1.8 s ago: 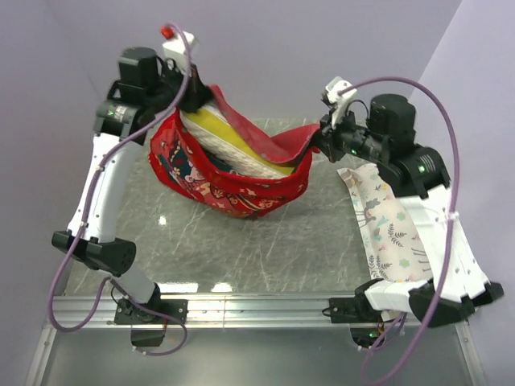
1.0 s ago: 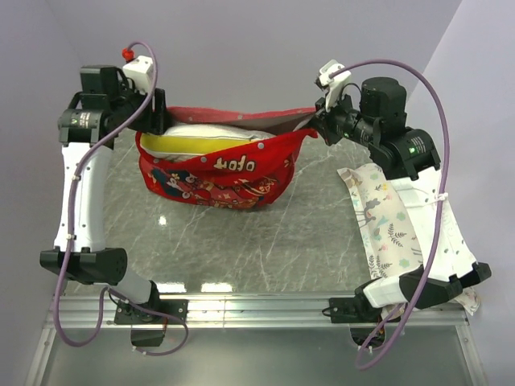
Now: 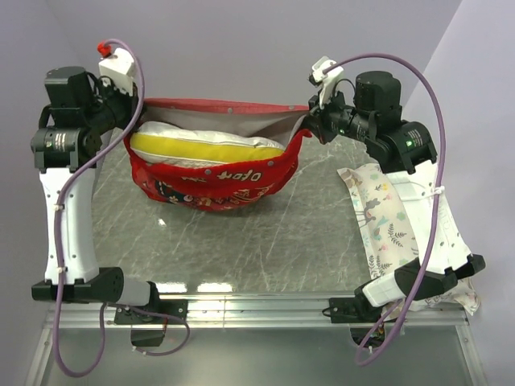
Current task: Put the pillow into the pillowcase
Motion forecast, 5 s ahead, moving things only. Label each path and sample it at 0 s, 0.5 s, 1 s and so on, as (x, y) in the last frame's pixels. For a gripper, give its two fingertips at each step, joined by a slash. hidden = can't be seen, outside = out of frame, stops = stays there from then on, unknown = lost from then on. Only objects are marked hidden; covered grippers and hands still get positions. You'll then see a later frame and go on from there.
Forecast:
red printed pillowcase: (215, 154) (225, 138) (236, 133) (241, 136) (236, 118) (229, 94) (226, 150) (237, 181) (251, 187) (246, 184) (239, 179)
white pillow with yellow band: (208, 161) (224, 154) (236, 159) (241, 170) hidden (233, 113) hidden hidden hidden hidden hidden
robot's left gripper: (145, 106)/(145, 106) (105, 64)/(105, 64) (101, 27)/(101, 27) (126, 24)/(126, 24) outside outside outside (203, 90)/(209, 91) (142, 119)/(168, 123) (177, 205)/(191, 207) (126, 137)/(146, 135)
robot's right gripper: (302, 121)/(302, 121) (346, 74)/(346, 74) (371, 44)/(371, 44) (364, 32)/(364, 32) (331, 1)/(331, 1) (380, 8)/(380, 8) (354, 27)/(354, 27) (338, 118)/(338, 118) (345, 156)/(365, 145) (296, 218)/(302, 212) (229, 245)/(234, 236)

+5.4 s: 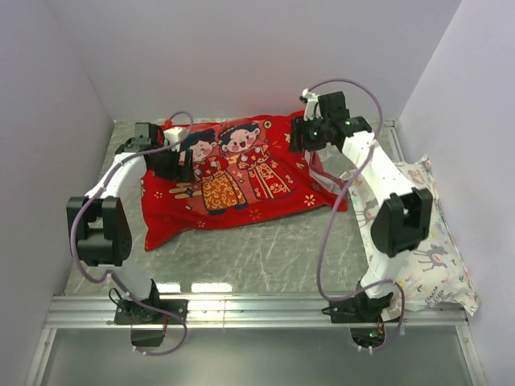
red printed pillowcase: (238, 175) (237, 174) (225, 171) (220, 172) (216, 172) (217, 172) (227, 174) (229, 172) (231, 173) (235, 176) (239, 181)
robot's left gripper: (175, 177)/(195, 180) (172, 181)/(190, 183) (156, 175)/(175, 176) (151, 174)/(171, 175) (127, 169)/(150, 168) (163, 159)/(182, 170) (211, 172)/(211, 172) (246, 169)/(246, 169) (216, 178)/(216, 178) (214, 176)/(215, 177) (178, 173)/(191, 177)
robot's right gripper: (288, 151)/(300, 148) (298, 167)/(310, 167) (306, 176)/(306, 176) (336, 155)/(337, 155) (281, 175)/(294, 176) (285, 183)/(285, 183) (276, 188)/(276, 188) (273, 190)/(273, 190) (302, 184)/(302, 184) (333, 193)/(333, 193) (345, 190)/(345, 190)

